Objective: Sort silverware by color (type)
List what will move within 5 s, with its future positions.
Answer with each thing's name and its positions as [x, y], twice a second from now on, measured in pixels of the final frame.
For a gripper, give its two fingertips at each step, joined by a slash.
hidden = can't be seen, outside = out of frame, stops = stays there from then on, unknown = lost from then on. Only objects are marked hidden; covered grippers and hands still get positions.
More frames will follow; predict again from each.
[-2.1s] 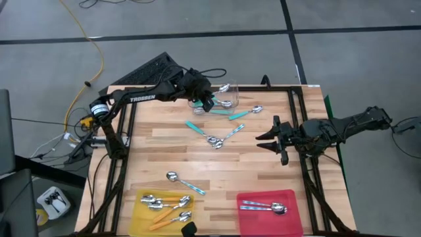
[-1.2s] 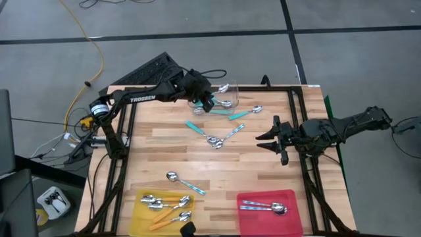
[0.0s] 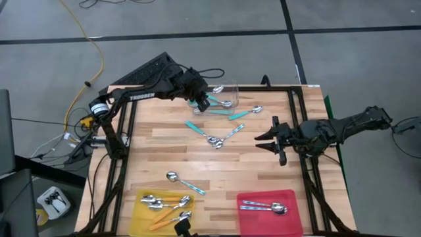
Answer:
robot's left gripper: [206, 96]/[207, 96] [206, 96]/[207, 97] [208, 96]/[209, 97] [209, 96]/[209, 97] [209, 98]/[210, 99] [209, 95]/[211, 98] [212, 93]/[215, 97] [226, 86]/[228, 92] [203, 98]/[204, 106] [182, 117]/[183, 122] [178, 125]/[179, 130]
robot's right gripper: [255, 146]/[254, 140] [254, 146]/[253, 140] [254, 146]/[253, 140] [254, 146]/[253, 140] [253, 145]/[253, 139] [254, 145]/[253, 139] [254, 145]/[253, 139] [254, 147]/[253, 141] [254, 148]/[253, 142] [247, 150]/[247, 143] [234, 155]/[233, 149]

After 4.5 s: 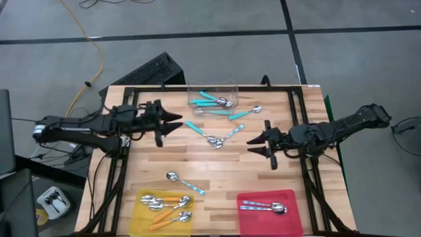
robot's left gripper: [182, 117]/[183, 122] [178, 125]/[179, 130] [179, 124]/[180, 129] [183, 125]/[184, 130] stops
robot's right gripper: [247, 150]/[247, 143] [234, 155]/[233, 149] [230, 156]/[230, 150] [230, 155]/[230, 149] [230, 155]/[230, 149] [230, 155]/[230, 149] [230, 153]/[230, 147] [230, 153]/[230, 147] [225, 154]/[226, 148] [224, 148]/[224, 143] [224, 134]/[226, 129]

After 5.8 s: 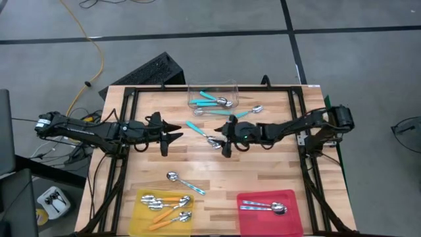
teal-handled spoon: [202, 132] [202, 132] [202, 132] [202, 132] [201, 132] [198, 133] [198, 135] [201, 140] [207, 158] [215, 170] [213, 143]
robot's right gripper: [211, 140]/[214, 131] [204, 139]/[207, 131] [203, 136]/[207, 128] [206, 136]/[209, 131] [207, 135]/[208, 134] [202, 135]/[202, 135] [201, 137]/[201, 136] [204, 142]/[204, 141] [213, 162]/[213, 160] [222, 177]/[222, 175] [218, 143]/[219, 141]

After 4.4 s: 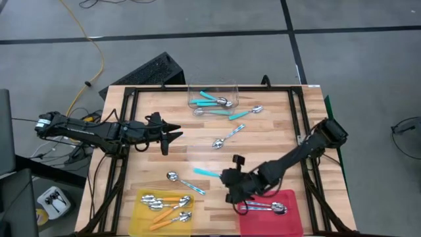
teal-handled spoon: [215, 175] [214, 150] [210, 114] [218, 91] [214, 94] [214, 97] [213, 99] stops
robot's right gripper: [221, 177]/[221, 175] [219, 151]/[219, 150] [216, 116]/[216, 115] [221, 95]/[222, 94] [217, 99]/[218, 98] [214, 99]/[215, 98] [217, 104]/[217, 103] [216, 105]/[218, 103] [220, 96]/[222, 92] [253, 91]/[254, 86] [281, 97]/[283, 92]

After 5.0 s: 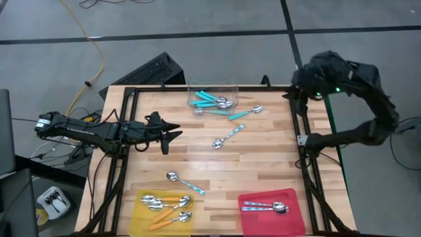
robot's left gripper: [180, 126]/[182, 131] [180, 126]/[182, 131] [179, 123]/[181, 128] [180, 125]/[182, 130] [177, 133]/[178, 138] [169, 132]/[170, 138] [168, 135]/[169, 139] stops
robot's right gripper: [281, 97]/[283, 92] [265, 119]/[266, 115] [244, 134]/[243, 130] [229, 148]/[228, 144] [228, 160]/[226, 156] [227, 163]/[225, 159] [222, 160]/[222, 156] [206, 165]/[207, 160] [194, 173]/[194, 168] [194, 185]/[194, 179] [195, 189]/[195, 178]

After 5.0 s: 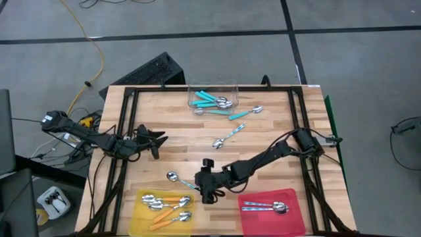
spoon with blue-white patterned handle: [185, 183] [185, 183] [185, 183] [185, 183] [185, 183] [185, 183] [185, 183] [185, 183] [185, 182] [184, 174] [184, 167]
robot's left gripper: [165, 133]/[168, 137] [165, 133]/[168, 137] [169, 150]/[170, 155] [173, 164]/[172, 170] [180, 171]/[178, 177] [181, 172]/[178, 177] [180, 173]/[177, 179] [181, 170]/[176, 179] [181, 172]/[176, 180] [179, 165]/[176, 172] [177, 161]/[176, 167]
robot's right gripper: [195, 189]/[195, 178] [195, 191]/[196, 180] [200, 182]/[200, 171] stops

